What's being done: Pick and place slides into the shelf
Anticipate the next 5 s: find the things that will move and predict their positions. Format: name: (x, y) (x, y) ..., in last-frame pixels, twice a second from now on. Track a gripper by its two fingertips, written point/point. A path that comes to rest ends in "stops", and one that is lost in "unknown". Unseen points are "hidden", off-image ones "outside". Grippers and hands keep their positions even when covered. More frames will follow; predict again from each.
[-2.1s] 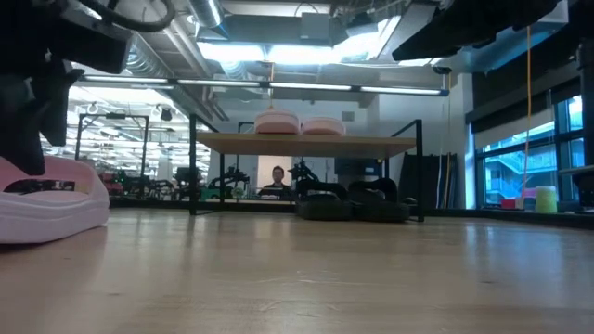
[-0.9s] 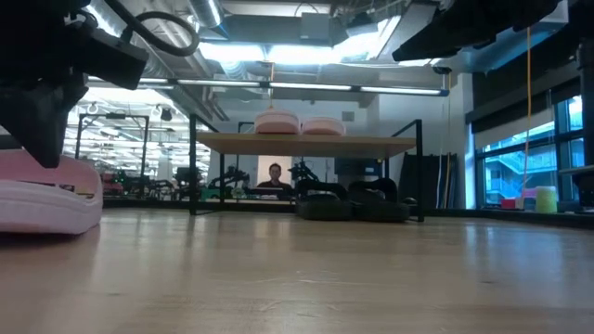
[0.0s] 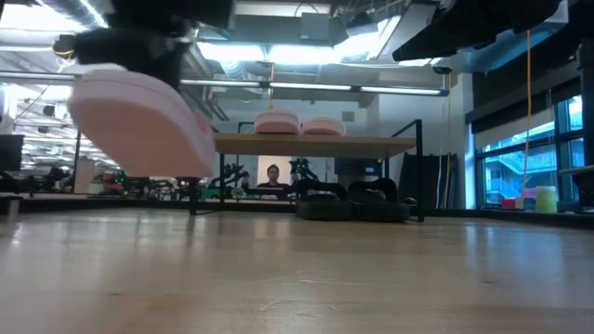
pink slide sandal: (142, 125) (231, 150) (256, 188) (264, 192) (271, 196) stops
robot's left gripper: (175, 113)/(175, 113) (247, 134)/(247, 134) (265, 165)/(265, 165) (270, 174)/(270, 174) (275, 175)/(275, 175) (275, 174)/(275, 177) (274, 173)/(275, 176) (276, 171)/(277, 180) (282, 156)/(283, 166) (260, 83)/(258, 79) (209, 57)/(200, 43)
robot's right gripper: (402, 50)/(394, 55) (413, 73)/(404, 76) (415, 75)/(405, 77) (414, 75)/(405, 77) (414, 75)/(405, 77) (414, 75)/(405, 77) (414, 75)/(405, 77) (414, 75)/(405, 78) (414, 75)/(405, 78) (404, 56)/(395, 63) (323, 67)/(315, 78)

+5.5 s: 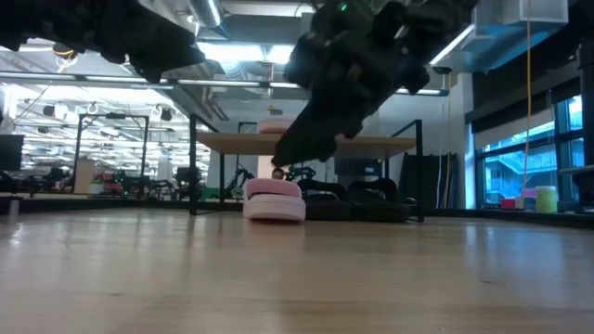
robot's left gripper: (203, 55)/(193, 40) (201, 64)/(191, 51) (200, 69)/(189, 57) (200, 69)/(189, 57) (200, 69)/(189, 57) (200, 69)/(189, 57) (200, 70)/(189, 57) (199, 71)/(189, 59) (192, 64)/(177, 50) (174, 48)/(151, 29) (171, 46)/(147, 27)
robot's right gripper: (277, 148)/(272, 161) (269, 196)/(268, 204) (265, 192)/(267, 199) (261, 186)/(264, 191) (263, 177)/(262, 186) (266, 209)/(268, 214) (262, 202)/(267, 205) (260, 197)/(264, 200) (266, 111)/(265, 119) (350, 64)/(346, 75) (368, 57)/(361, 69)

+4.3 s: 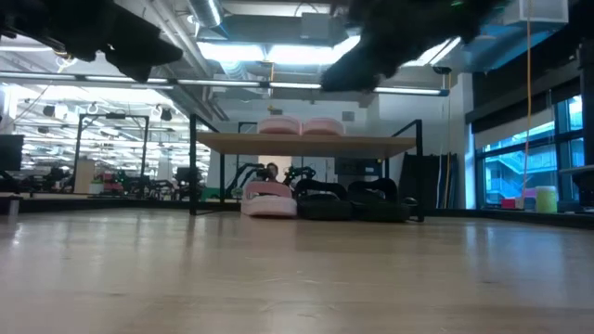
robot's left gripper: (179, 52)/(159, 35) (170, 46)/(146, 26) (171, 47)/(148, 26) (174, 36)/(150, 16) outside (10, 100)/outside outside outside outside outside outside
robot's right gripper: (319, 80)/(317, 89) (368, 57)/(361, 70) (365, 55)/(359, 67) (365, 54)/(359, 67) (366, 59)/(361, 72) (368, 64)/(361, 75) (376, 85)/(369, 94) stops

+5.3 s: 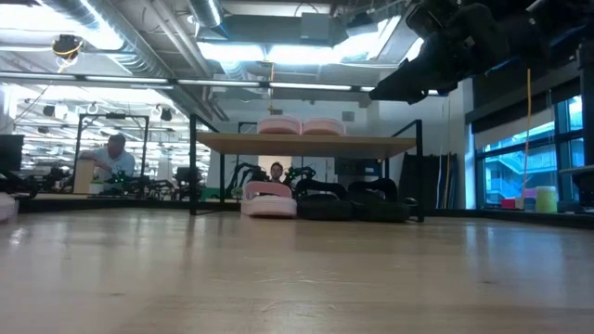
pink slide sandal: (2, 207) (70, 202) (136, 198) (191, 201) (210, 201) (211, 201) (211, 201) (210, 201) (212, 200) (217, 200) (218, 199)
robot's left gripper: outside (71, 153)/(71, 154) (175, 177)/(175, 177) (210, 189)/(210, 189) (223, 189)/(223, 190) (224, 191)/(224, 192) (224, 186)/(227, 193) (222, 185)/(228, 200) (233, 166)/(238, 180) (224, 169)/(230, 184) (224, 165)/(231, 187)

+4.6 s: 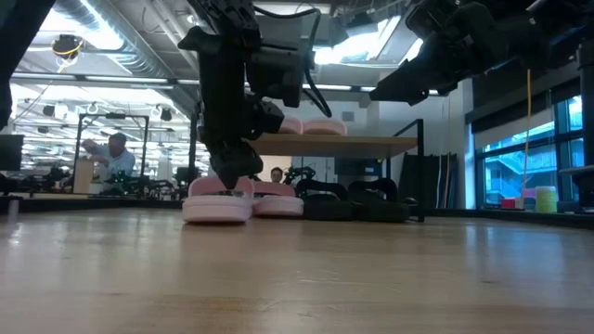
robot's left gripper: (224, 168)/(230, 185) (223, 165)/(229, 187) (222, 166)/(226, 189) (200, 117)/(205, 127) (195, 62)/(173, 28) (182, 47)/(154, 12) (176, 34)/outside (174, 38)/(139, 4) (173, 41)/(138, 8) stops
robot's right gripper: (377, 87)/(369, 95) (377, 89)/(370, 97) (379, 91)/(371, 99) (387, 80)/(375, 92) (353, 48)/(338, 65) (240, 90)/(234, 108) (178, 154)/(180, 172) (196, 196)/(202, 205) (204, 203)/(211, 210) (207, 197)/(214, 202) (203, 215)/(211, 218)

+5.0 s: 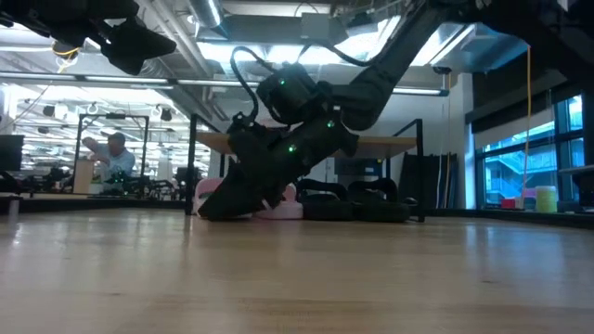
robot's left gripper: (172, 45)/(137, 12) (172, 45)/(137, 13) (172, 47)/(136, 16) (170, 51)/(134, 20) (166, 50)/(125, 17) (164, 49)/(121, 15) (163, 50)/(121, 17) (163, 52)/(120, 20) (163, 53)/(120, 20) (162, 54)/(121, 19) (176, 39)/(149, 3)
robot's right gripper: (203, 215)/(211, 218) (196, 204)/(205, 206) (197, 203)/(207, 204) (199, 215)/(207, 214) (213, 186)/(216, 185) (220, 181)/(220, 182) (208, 208)/(209, 207) (208, 205)/(212, 203) (210, 204)/(214, 202) (209, 192)/(211, 194) (242, 44)/(241, 56)

